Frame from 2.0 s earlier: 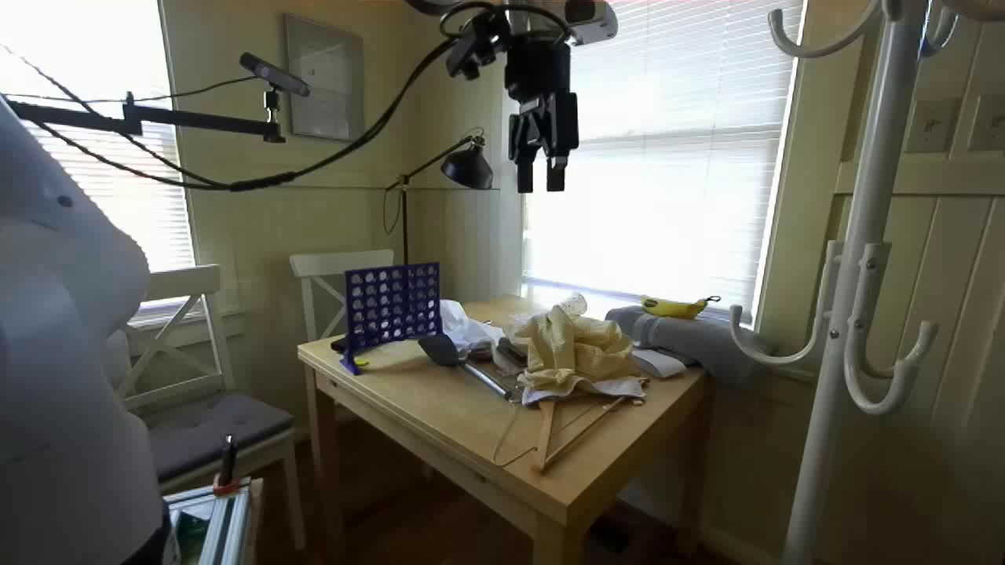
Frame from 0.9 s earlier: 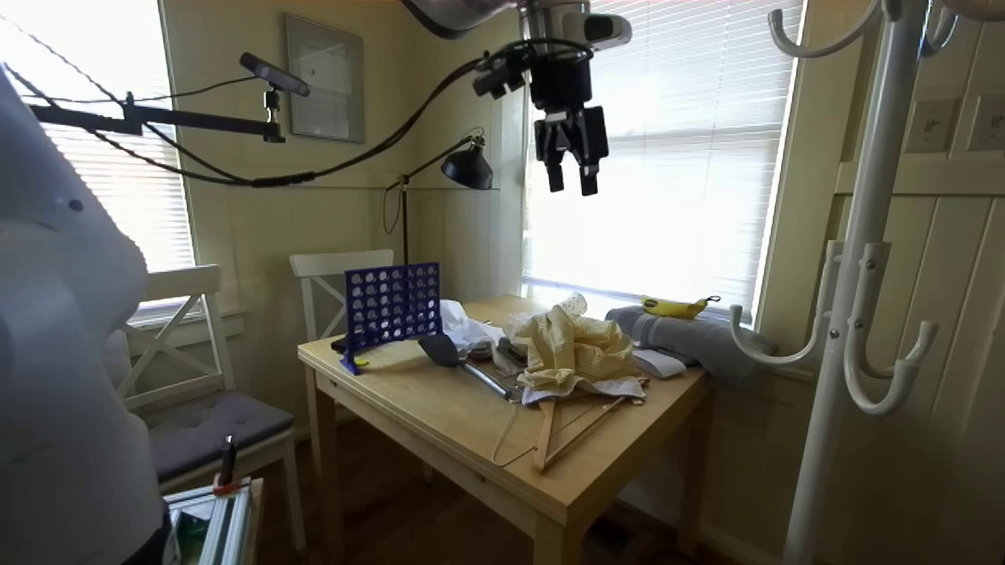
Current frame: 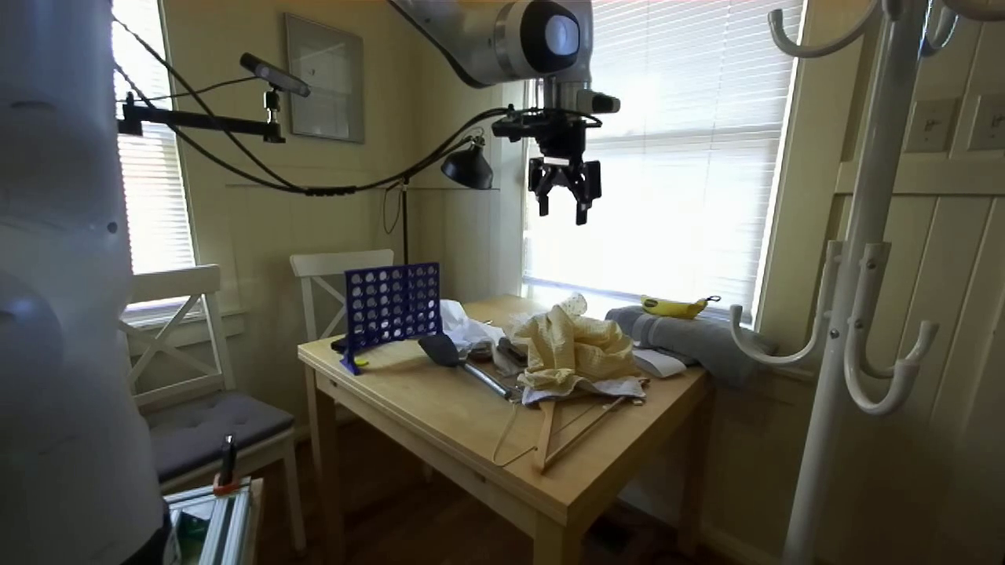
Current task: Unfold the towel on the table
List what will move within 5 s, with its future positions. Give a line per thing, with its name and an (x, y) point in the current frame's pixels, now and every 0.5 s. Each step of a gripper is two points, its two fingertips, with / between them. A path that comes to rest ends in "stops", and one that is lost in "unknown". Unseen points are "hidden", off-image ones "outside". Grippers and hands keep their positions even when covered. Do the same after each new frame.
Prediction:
yellow towel: (575, 352) (575, 352) (575, 352) (575, 352) (575, 353) (575, 353) (575, 352) (573, 347) (568, 334) (571, 321) (576, 295)
gripper: (582, 224)/(548, 217) (573, 291)/(543, 277) (555, 346)/(528, 330) (555, 351)/(528, 335) (550, 379)/(529, 361) (547, 378)/(537, 369) (543, 375)/(542, 375) (549, 342)/(549, 341) (554, 275)/(553, 275) (560, 265)/(559, 265) (595, 132)/(595, 133)

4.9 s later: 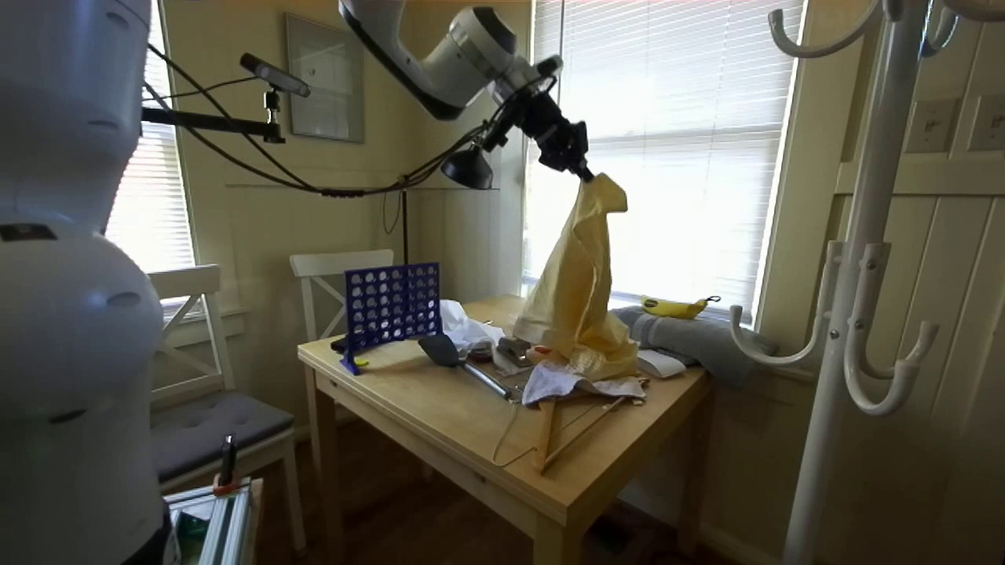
yellow towel: (576, 298) (575, 285) (566, 280) (548, 292) (533, 318) (519, 343) (507, 365) (498, 384) (493, 395) stops
gripper: (591, 176)/(591, 176) (583, 76)/(582, 76) (556, 122)/(556, 122) (520, 123)/(520, 124) (503, 156)/(503, 156) (471, 213)/(471, 213) (468, 247)/(466, 251) (534, 215)/(526, 224) (612, 221)/(591, 222) (619, 255)/(596, 245) (619, 275)/(598, 262)

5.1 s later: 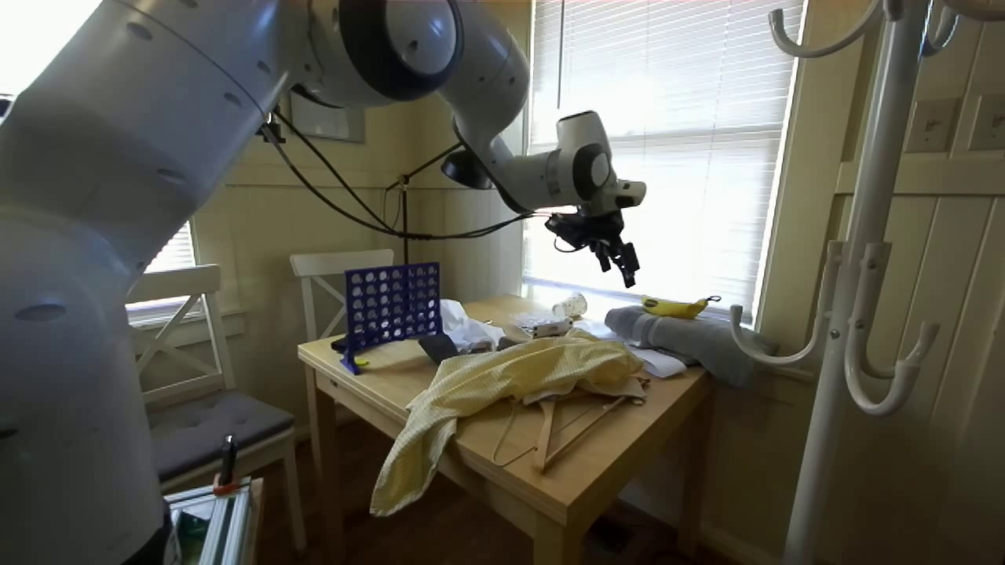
yellow towel: (493, 395) (493, 395) (493, 395) (493, 395) (493, 395) (493, 395) (493, 395) (493, 395) (496, 393) (522, 395) (541, 401)
gripper: (629, 284)/(607, 270) (636, 318)/(611, 300) (615, 336)/(591, 318) (623, 346)/(598, 329) (632, 343)/(610, 328) (632, 351)/(610, 336) (634, 356)/(610, 339) (626, 360)/(612, 349) (625, 347)/(624, 346) (670, 313)/(669, 312) (706, 293)/(706, 292)

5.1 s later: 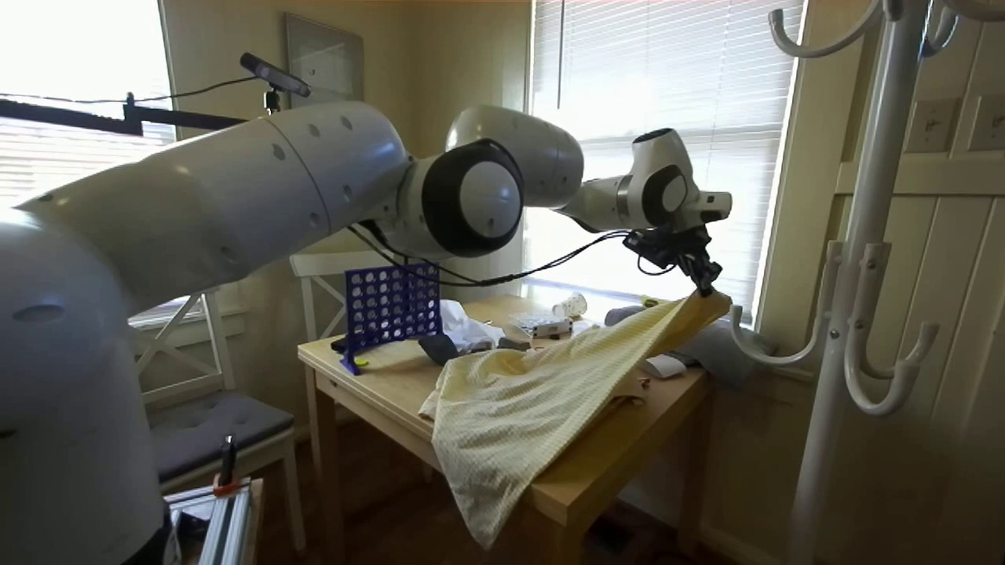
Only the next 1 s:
gripper: (707, 293)/(706, 293) (703, 306)/(693, 299) (663, 291)/(638, 277)

